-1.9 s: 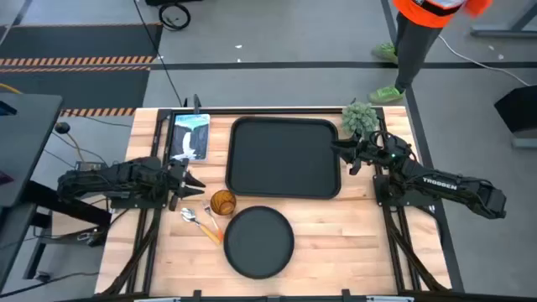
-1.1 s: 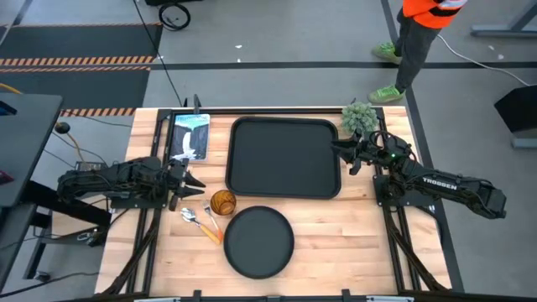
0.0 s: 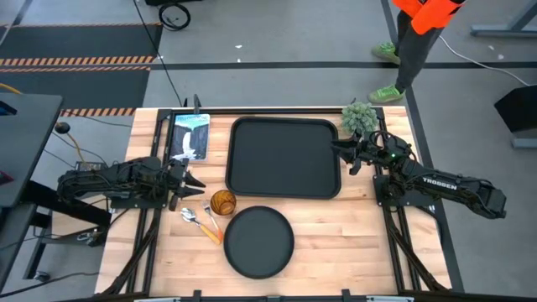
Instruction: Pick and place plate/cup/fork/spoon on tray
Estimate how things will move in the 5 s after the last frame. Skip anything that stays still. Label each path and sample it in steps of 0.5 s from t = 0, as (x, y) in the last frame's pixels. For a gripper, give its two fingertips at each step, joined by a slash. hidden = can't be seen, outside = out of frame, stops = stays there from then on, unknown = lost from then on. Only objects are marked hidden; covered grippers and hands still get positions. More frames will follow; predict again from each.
amber glass cup: (223, 202) (223, 202) (223, 202) (223, 202) (223, 202) (223, 202) (223, 202) (223, 202) (222, 200) (227, 187) (253, 159)
robot's left gripper: (206, 187)/(205, 192) (207, 183)/(206, 187) (206, 176)/(205, 180) (207, 171)/(206, 176) (215, 167)/(215, 173) (219, 171)/(221, 179) (219, 180)/(222, 188) (217, 186)/(220, 195) (218, 191)/(218, 193) (227, 170)/(227, 170) (260, 138)/(260, 138)
robot's right gripper: (331, 147)/(332, 142) (331, 147)/(332, 142) (332, 147)/(332, 142) (330, 155)/(329, 151) (327, 154)/(326, 149) (315, 155)/(315, 148) (307, 160)/(308, 153) (306, 163)/(307, 156) stops

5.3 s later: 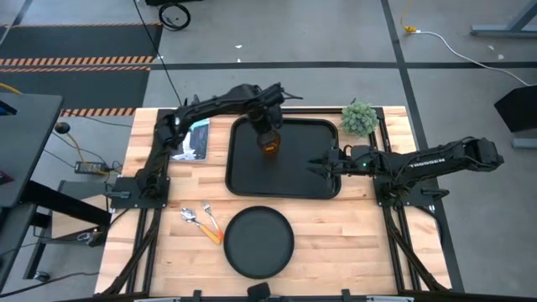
amber glass cup: (268, 142) (272, 144) (274, 146) (276, 146) (287, 144) (298, 141) (306, 139) (313, 138) (316, 138) (318, 137) (318, 131)
robot's left gripper: (267, 132)/(268, 133) (272, 132)/(272, 136) (259, 130)/(260, 137) (258, 146)/(259, 152) (275, 139)/(276, 145) (287, 134)/(287, 141) (294, 135)/(295, 142) (303, 134)/(304, 140) (301, 145)/(301, 151) (313, 144)/(314, 147) (305, 137)/(306, 139)
robot's right gripper: (307, 169)/(308, 163) (307, 169)/(308, 163) (307, 169)/(308, 163) (307, 174)/(308, 168) (308, 169)/(310, 163) (311, 158)/(314, 152) (313, 157)/(317, 150) (313, 156)/(317, 149) (314, 155)/(319, 148) (314, 153)/(318, 146) (316, 150)/(320, 144)

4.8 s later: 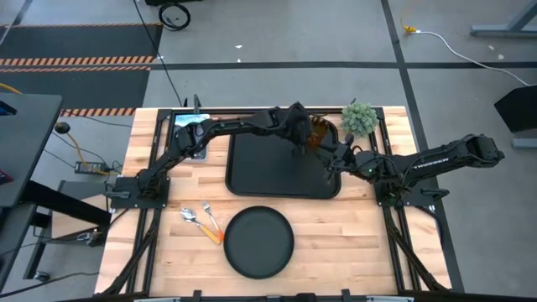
round black plate: (258, 242) (258, 242) (258, 242) (258, 242) (258, 242) (258, 242) (258, 242) (258, 242) (257, 241) (259, 235) (262, 224)
robot's left gripper: (309, 139)/(310, 142) (312, 130)/(313, 132) (285, 140)/(285, 141) (266, 171)/(266, 172) (268, 192)/(266, 199) (249, 206)/(248, 212) (236, 207)/(237, 214) (232, 211)/(235, 219) (233, 215)/(235, 219) (234, 217)/(234, 217) (241, 197)/(241, 197)
robot's right gripper: (314, 153)/(318, 146) (316, 150)/(320, 143) (317, 155)/(321, 148) (315, 163)/(319, 157) (315, 169)/(319, 162) (315, 173)/(318, 166) stops

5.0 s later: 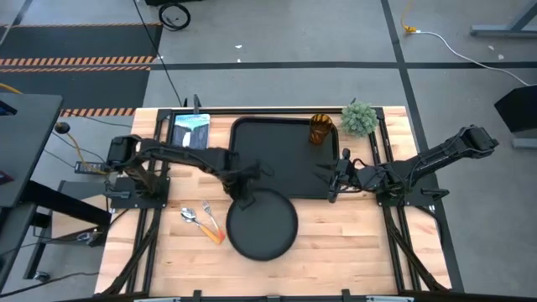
round black plate: (262, 224) (274, 187) (280, 165) (285, 161) (287, 156) (285, 152) (286, 154) (286, 154) (293, 160) (304, 166) (305, 167)
robot's left gripper: (241, 197)/(241, 197) (250, 165)/(251, 165) (257, 148)/(257, 148) (269, 142)/(269, 142) (267, 135)/(267, 135) (261, 129)/(264, 134) (248, 132)/(250, 136) (255, 135)/(257, 139) (263, 142)/(265, 146) (273, 148)/(275, 152) (255, 169)/(257, 172)

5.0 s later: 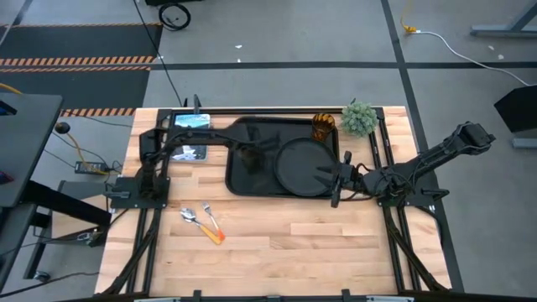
fork with orange handle: (213, 221) (213, 221) (213, 221) (213, 221) (213, 221) (213, 221) (212, 221) (211, 222) (210, 223) (216, 215) (245, 175)
robot's left gripper: (255, 169)/(257, 172) (242, 185)/(245, 188) (227, 185)/(234, 189) (206, 194)/(210, 194) (205, 212)/(215, 212) (207, 217)/(213, 217) (208, 218)/(210, 218) (209, 216)/(211, 216) (210, 217)/(210, 217) (217, 208)/(218, 208) (246, 167)/(247, 167)
robot's right gripper: (314, 177)/(317, 169) (314, 177)/(317, 169) (316, 184)/(317, 175) (316, 191)/(316, 182) stops

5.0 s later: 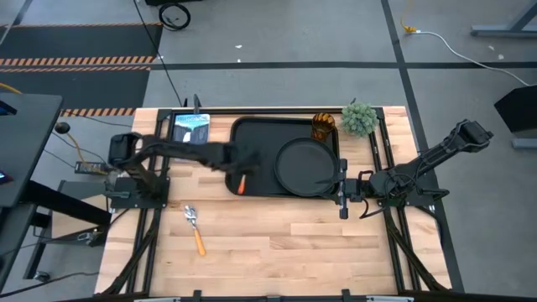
fork with orange handle: (245, 175) (262, 158) stops
robot's left gripper: (246, 167)/(247, 167) (265, 154)/(265, 154) (262, 156)/(265, 157) (247, 168)/(253, 172) (221, 190)/(225, 193) (203, 210)/(206, 211) (192, 230)/(203, 230) (193, 231)/(203, 231) (194, 232)/(203, 232) (197, 233)/(202, 233) (199, 231)/(202, 231)

